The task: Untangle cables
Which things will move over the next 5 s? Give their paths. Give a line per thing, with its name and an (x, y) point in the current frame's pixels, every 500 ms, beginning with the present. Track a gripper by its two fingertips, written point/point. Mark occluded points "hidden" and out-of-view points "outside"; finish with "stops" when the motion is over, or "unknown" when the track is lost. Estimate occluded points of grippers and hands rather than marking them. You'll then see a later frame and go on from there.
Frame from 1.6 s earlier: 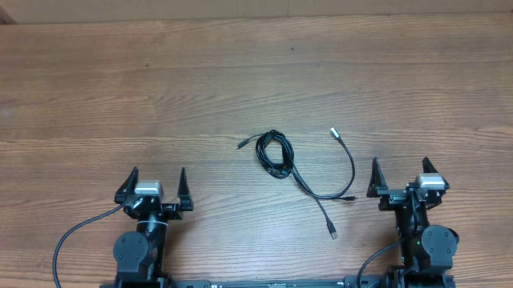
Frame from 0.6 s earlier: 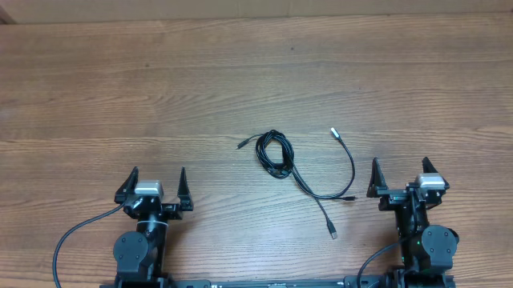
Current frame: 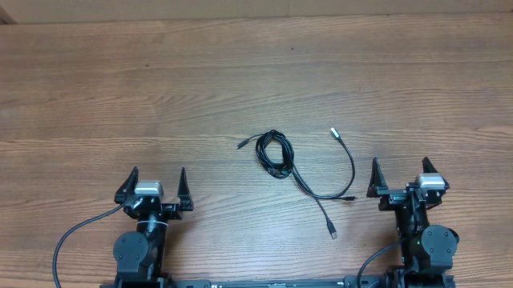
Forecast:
robot's left gripper: (139, 169)/(182, 169) (139, 169)/(182, 169) (139, 169)/(182, 169) (138, 169)/(182, 170) (136, 171)/(181, 173) (151, 157)/(197, 170) (193, 130)/(231, 147) (239, 112)/(265, 142) (253, 119)/(270, 137) (265, 131)/(274, 141) (271, 134)/(276, 139)

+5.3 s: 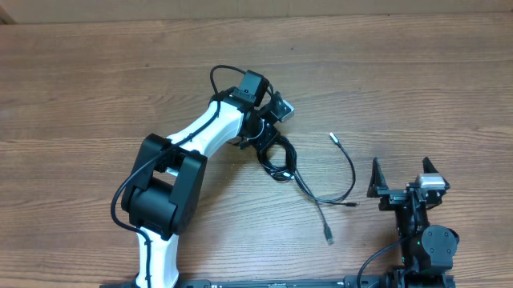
tangled black cable bundle: (293, 167) (281, 150) (277, 150) (273, 150) (269, 150) (287, 160) (306, 170) (314, 181) (316, 191) (322, 196) (338, 184)
robot's left gripper: (272, 141)/(273, 142) (260, 119)/(260, 119) (240, 108)/(240, 108) (247, 120)/(247, 120) (248, 119)/(248, 119) (259, 123)/(259, 123) (296, 140)/(296, 140) (333, 156)/(333, 156) (328, 152)/(328, 152) (293, 127)/(295, 128) (271, 116)/(277, 116)
robot's right gripper: (378, 160)/(423, 159) (378, 160)/(423, 159) (378, 160)/(423, 159) (378, 160)/(423, 159) (368, 161)/(392, 161) (343, 181)/(345, 181) (338, 190)/(337, 188) (339, 187)/(339, 186) (339, 190)/(339, 189) (337, 192)/(337, 192) (371, 162)/(371, 162)

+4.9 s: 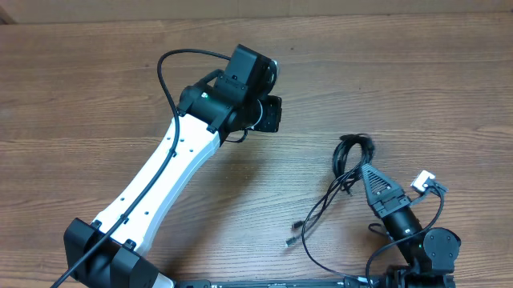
tangled black cable bundle: (340, 182) (332, 189) (330, 192) (339, 193) (348, 195) (348, 195) (330, 184) (307, 160) (286, 140) (280, 151) (271, 147)
robot's left gripper: (270, 115)/(276, 116) (265, 113)/(287, 115) (260, 111)/(299, 114) (273, 97)/(310, 114) (327, 126)/(350, 155) (354, 142)/(367, 171) (358, 156)/(362, 166) (302, 109)/(303, 109) (284, 117)/(284, 117) (283, 122)/(284, 123) (280, 125)/(280, 125)
robot's right gripper: (366, 165)/(366, 165) (355, 162)/(353, 166) (348, 151)/(355, 168) (388, 143)/(408, 172) (411, 155)/(434, 189) (409, 162)/(433, 197) (408, 164)/(432, 199) (396, 170)/(418, 201) (357, 154)/(365, 173) (316, 125)/(321, 142) (296, 128)/(296, 128)

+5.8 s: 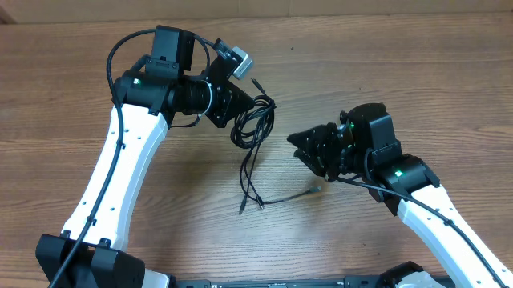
tangled black cable bundle: (256, 141) (265, 143) (271, 147) (268, 147) (266, 147) (268, 150) (269, 137) (269, 134) (269, 134) (269, 136) (266, 144)
robot's left gripper: (252, 103)/(252, 103) (261, 107)/(261, 107) (271, 113)/(272, 113) (252, 107)/(252, 107) (242, 107)/(242, 107) (250, 111)/(250, 111) (223, 104)/(252, 107) (225, 104)/(259, 102) (244, 124)/(263, 120) (251, 120)/(260, 119) (239, 138)/(239, 138)
robot's right gripper: (290, 139)/(295, 150) (281, 119)/(285, 131) (281, 120)/(281, 121) (282, 133)/(282, 133) (268, 124)/(268, 124) (265, 108)/(265, 108) (279, 134)/(288, 149) (300, 151)/(322, 182) (310, 153)/(334, 184) (314, 155)/(338, 185) (308, 160)/(336, 186)

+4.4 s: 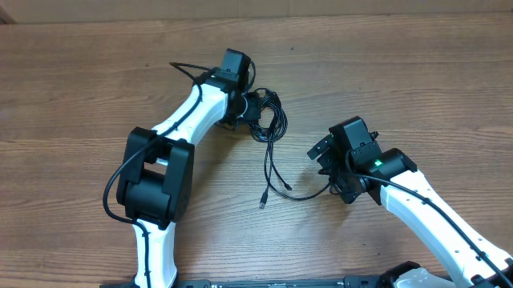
tangled black cable bundle: (269, 134) (266, 145) (267, 142) (277, 161) (268, 164) (268, 161) (270, 161) (270, 162) (270, 164) (270, 168) (269, 171)
robot's left gripper: (247, 117)/(257, 116) (243, 135)/(244, 135) (248, 124)/(248, 124) (267, 142)/(267, 142) (259, 145)/(259, 145) (265, 146)/(266, 146) (268, 147)/(268, 147) (267, 150)/(267, 150) (249, 136)/(250, 136) (257, 157)/(258, 157) (263, 166)/(264, 166)
robot's right gripper: (314, 153)/(337, 183) (314, 160)/(340, 189) (269, 151)/(287, 159) (267, 138)/(276, 146) (276, 135)/(278, 138) (275, 129)/(280, 136) (282, 118)/(288, 128) (282, 128)/(282, 128) (277, 122)/(277, 122) (275, 108)/(275, 108) (309, 127)/(320, 147)

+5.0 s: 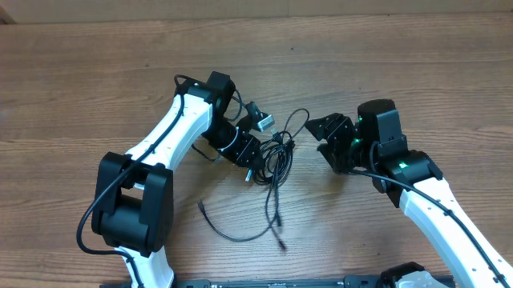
tangled black cable bundle: (269, 171) (264, 171) (262, 171) (263, 170) (266, 168) (270, 166) (272, 160) (247, 146) (232, 140) (249, 144) (253, 145)
robot's left gripper: (263, 166)/(264, 166) (231, 140)/(263, 146) (243, 130)/(269, 143) (254, 142)/(254, 142) (252, 142)/(252, 142) (262, 140)/(263, 140) (269, 132)/(269, 132) (206, 108)/(207, 108) (218, 111)/(218, 111) (234, 114)/(234, 114) (246, 119)/(246, 118)
robot's right gripper: (309, 127)/(320, 147) (316, 140)/(335, 171) (319, 142)/(339, 175) (320, 147)/(341, 179) (296, 155)/(319, 168) (276, 147)/(294, 150) (289, 161)/(289, 161) (302, 179)/(303, 179) (299, 168)/(312, 178) (264, 160)/(275, 172) (259, 152)/(265, 161)

